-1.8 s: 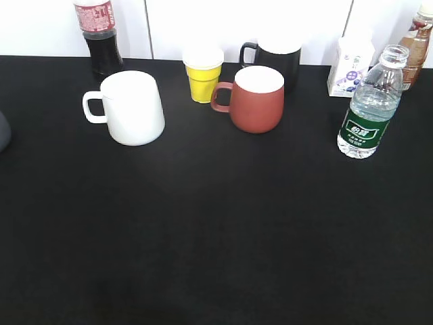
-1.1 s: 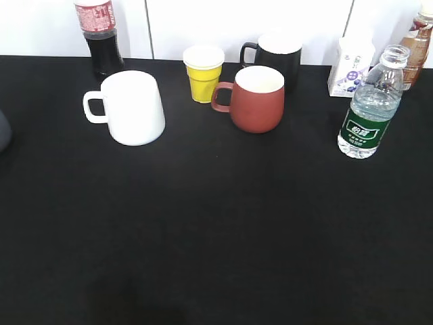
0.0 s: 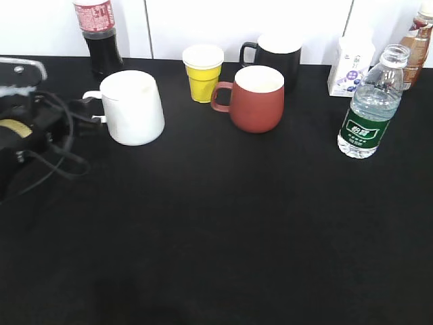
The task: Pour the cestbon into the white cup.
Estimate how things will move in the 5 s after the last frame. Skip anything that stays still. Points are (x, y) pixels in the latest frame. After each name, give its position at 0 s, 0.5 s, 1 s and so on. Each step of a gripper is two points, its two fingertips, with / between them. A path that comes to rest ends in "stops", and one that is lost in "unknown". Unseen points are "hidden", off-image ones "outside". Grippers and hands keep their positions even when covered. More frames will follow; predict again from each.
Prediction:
white mug: (130, 108) (134, 106) (169, 134) (181, 138) (180, 146) (179, 148) (182, 153) (205, 156) (256, 158) (291, 111) (299, 101)
clear water bottle with green label: (371, 105) (371, 105) (371, 105) (371, 105) (371, 105) (371, 105) (363, 100) (373, 76) (409, 28) (407, 9) (398, 5)
robot's left gripper: (62, 103)/(91, 104) (91, 89)/(111, 94) (125, 85)/(128, 86) (160, 94)/(163, 96) (159, 97)/(163, 100) (158, 97)/(163, 100) (163, 102)/(168, 106) (163, 102)/(169, 107) (237, 91)/(243, 97) (267, 57)/(274, 61) (265, 36)/(272, 39)
robot's right gripper: outside outside outside outside (380, 117)/(427, 111) (350, 131)/(396, 130) (330, 109)/(368, 110) (335, 107)/(366, 108) (378, 31)/(425, 4) outside outside

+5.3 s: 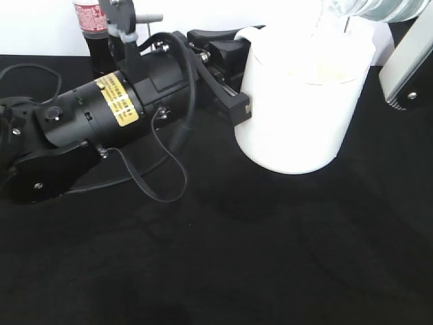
white mug: (302, 95) (302, 96) (298, 97) (295, 99) (250, 94) (160, 81) (115, 79) (120, 90) (124, 100) (133, 108) (139, 112)
clear water bottle with green label: (392, 5) (388, 7) hidden hidden hidden hidden (424, 25) (424, 26) (424, 26) (424, 26) (419, 31)
robot's left gripper: (265, 36)/(272, 39) (264, 36)/(272, 39) (260, 37)/(267, 39) (260, 40)/(267, 43) (241, 18)/(249, 19) outside (94, 88)/(101, 88) (87, 80)/(93, 80) (89, 86)/(96, 86) (101, 102)/(107, 102) (94, 113)/(111, 114)

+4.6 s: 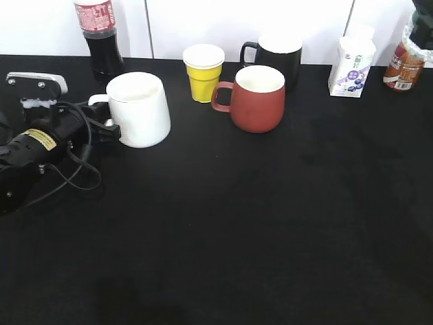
white mug: (135, 110) (140, 113) (149, 113) (153, 113) stops
clear water bottle with green label: (424, 26) (417, 32) (416, 32) (404, 49) (369, 74) (347, 85) stops
robot's left gripper: (104, 108)/(110, 108) (95, 119)/(112, 121) (104, 122)/(126, 127) (92, 137)/(115, 144) (23, 68)/(53, 73) (24, 68)/(53, 73) (24, 68)/(53, 73) (34, 88)/(63, 91) outside outside outside
robot's right gripper: outside (409, 6)/outside (402, 14)/outside (386, 35)/(429, 30) (339, 99)/(372, 95) (325, 100)/(360, 100) (322, 115)/(358, 117) (294, 128)/(330, 129) (408, 149)/outside outside outside

